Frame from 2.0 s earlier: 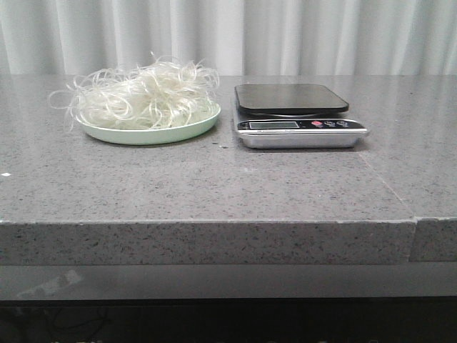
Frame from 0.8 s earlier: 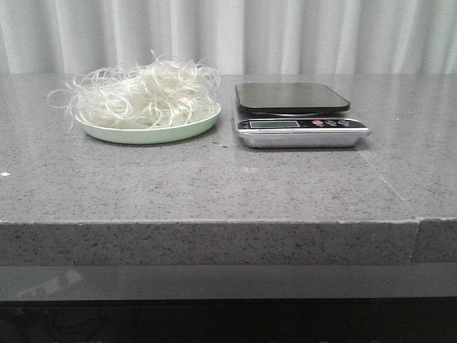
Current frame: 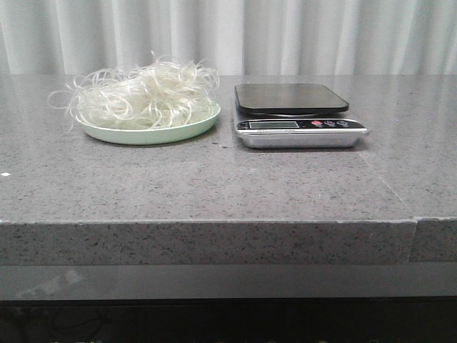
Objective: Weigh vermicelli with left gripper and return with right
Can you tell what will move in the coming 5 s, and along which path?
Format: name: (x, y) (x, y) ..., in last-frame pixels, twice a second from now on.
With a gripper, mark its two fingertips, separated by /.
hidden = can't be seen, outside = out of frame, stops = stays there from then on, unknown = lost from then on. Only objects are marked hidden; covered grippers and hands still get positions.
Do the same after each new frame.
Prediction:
white vermicelli bundle: (146, 97) (146, 97) (146, 97) (146, 97) (146, 97) (147, 97) (148, 99) (143, 88) (197, 27) (256, 36) (290, 68)
left gripper: outside outside outside outside (69, 39)/(118, 48) (114, 86)/(148, 100) (136, 113)/(142, 116) (131, 73)/(138, 77) outside outside (270, 28)/(295, 33)

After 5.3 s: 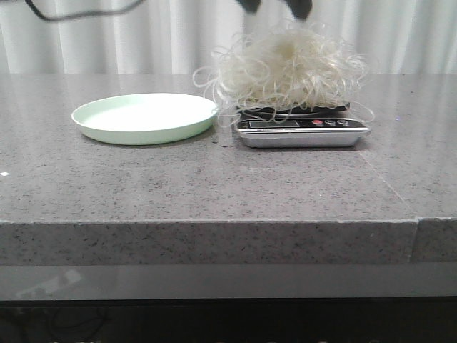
white vermicelli bundle: (288, 71) (288, 72) (288, 73) (288, 74) (288, 74) (288, 74) (265, 58) (230, 32) (194, 12) (156, 62) (139, 91)
right gripper: outside outside outside outside outside (297, 39)/(340, 39) outside outside outside outside (139, 56)/(163, 57)

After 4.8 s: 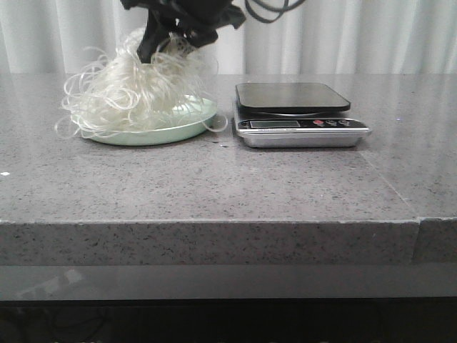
white vermicelli bundle: (136, 89) (144, 93) stops
right gripper: (144, 61)/(159, 61) (135, 50)/(168, 52) outside outside outside outside outside outside outside outside outside

